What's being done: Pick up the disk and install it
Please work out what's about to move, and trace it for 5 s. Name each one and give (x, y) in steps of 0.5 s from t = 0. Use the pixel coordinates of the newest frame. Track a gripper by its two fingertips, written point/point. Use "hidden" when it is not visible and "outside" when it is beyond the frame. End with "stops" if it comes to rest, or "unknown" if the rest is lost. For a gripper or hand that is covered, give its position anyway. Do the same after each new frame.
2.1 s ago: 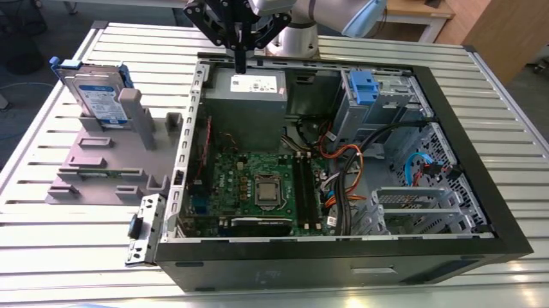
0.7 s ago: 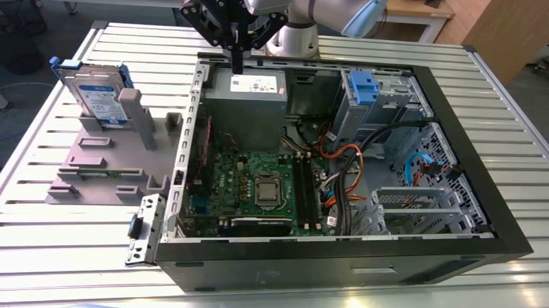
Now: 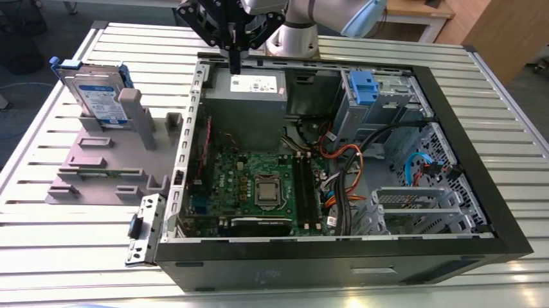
black two-finger gripper: (232, 74)/(238, 74) (224, 75)/(229, 75) (218, 75)/(224, 75) (217, 75)/(223, 75) (216, 75)/(221, 75) (215, 75)/(221, 75) (214, 75)/(220, 75) (214, 75)/(219, 75) (213, 75)/(218, 75) stops

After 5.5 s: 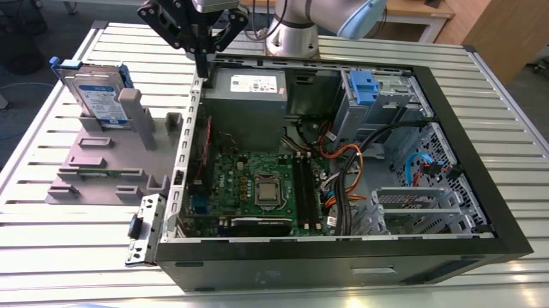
black two-finger gripper: (201, 77)/(206, 77) (200, 77)/(205, 77) (195, 79)/(200, 79) (187, 81)/(192, 81) (185, 83)/(191, 83) stops

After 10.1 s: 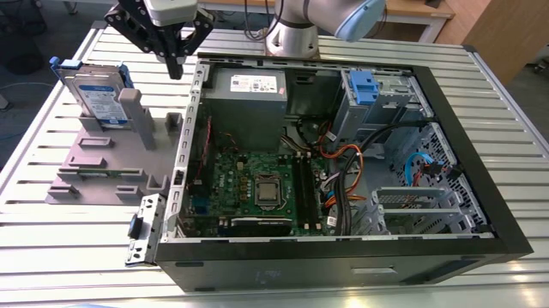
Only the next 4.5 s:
black two-finger gripper: (172, 79)/(178, 79) (171, 79)/(177, 79) (171, 79)/(177, 79) (170, 79)/(176, 79) (168, 79)/(174, 79) (163, 79)/(169, 79) (158, 79)/(164, 79) stops

